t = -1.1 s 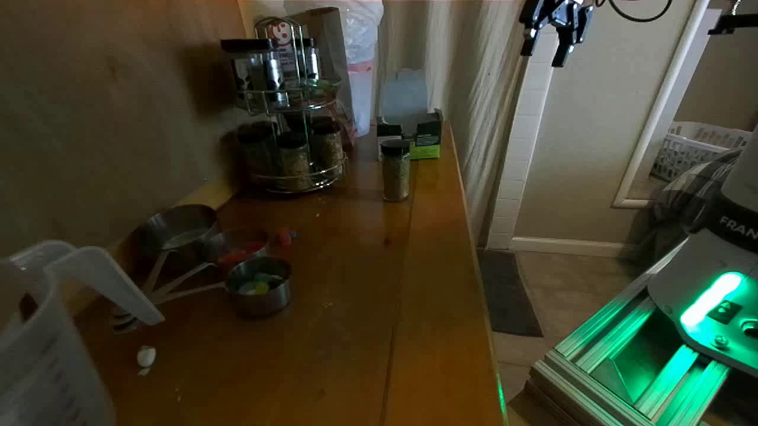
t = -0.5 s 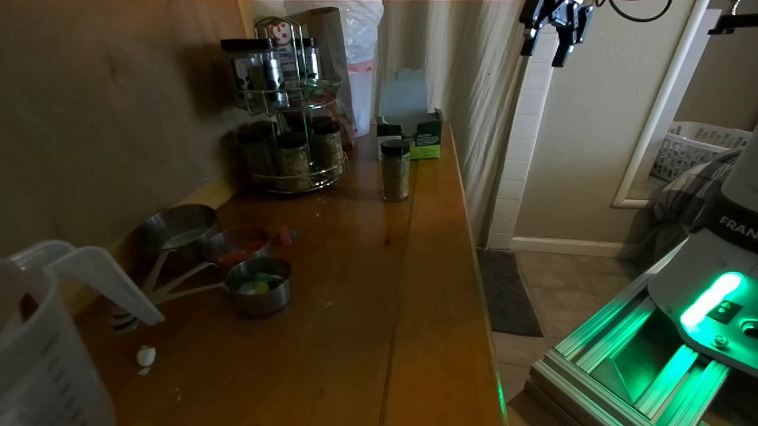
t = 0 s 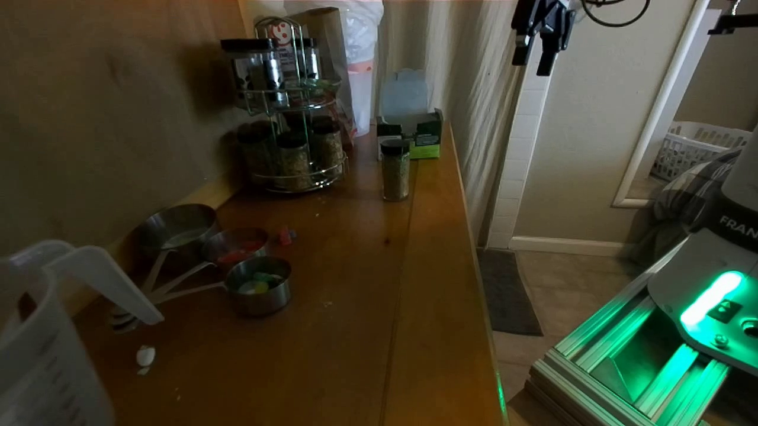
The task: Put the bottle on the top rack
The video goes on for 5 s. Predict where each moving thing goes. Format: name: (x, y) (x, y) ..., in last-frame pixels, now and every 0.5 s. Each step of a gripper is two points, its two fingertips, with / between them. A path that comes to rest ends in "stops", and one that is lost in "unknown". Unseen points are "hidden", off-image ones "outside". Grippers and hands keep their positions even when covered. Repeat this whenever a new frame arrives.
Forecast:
glass spice bottle with black lid: (396, 170) (396, 170) (396, 170) (396, 170) (396, 170) (396, 170) (396, 170) (395, 158) (386, 90) (366, 23) (337, 20)
gripper: (543, 74)/(520, 65) (479, 54)/(461, 52) (465, 61)/(445, 81) (454, 75)/(434, 95) (415, 108)/(397, 126) (414, 134)/(398, 152) (404, 151)/(390, 165) (400, 155)/(391, 164) (386, 57)/(375, 62) (378, 4)/(363, 5) (341, 3)/(323, 3)

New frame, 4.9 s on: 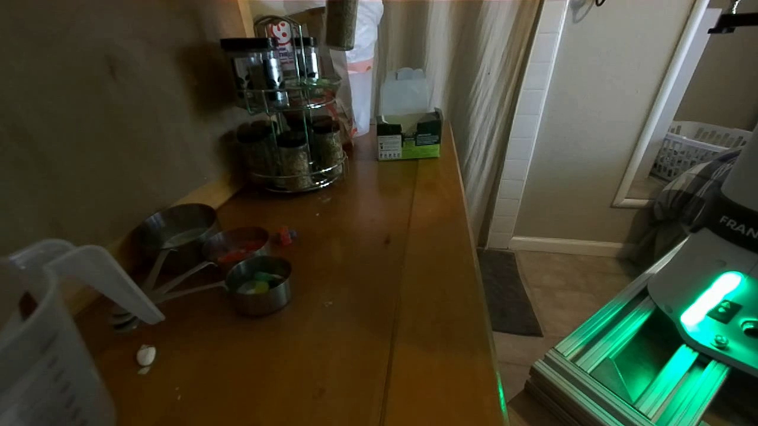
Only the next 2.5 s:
glass spice bottle with black lid: (341, 15) (326, 31) (325, 49) (326, 62) stops
gripper: outside (330, 19)/(311, 19) (329, 37)/(310, 39) (333, 54)/(314, 56) (337, 49)/(304, 51) outside

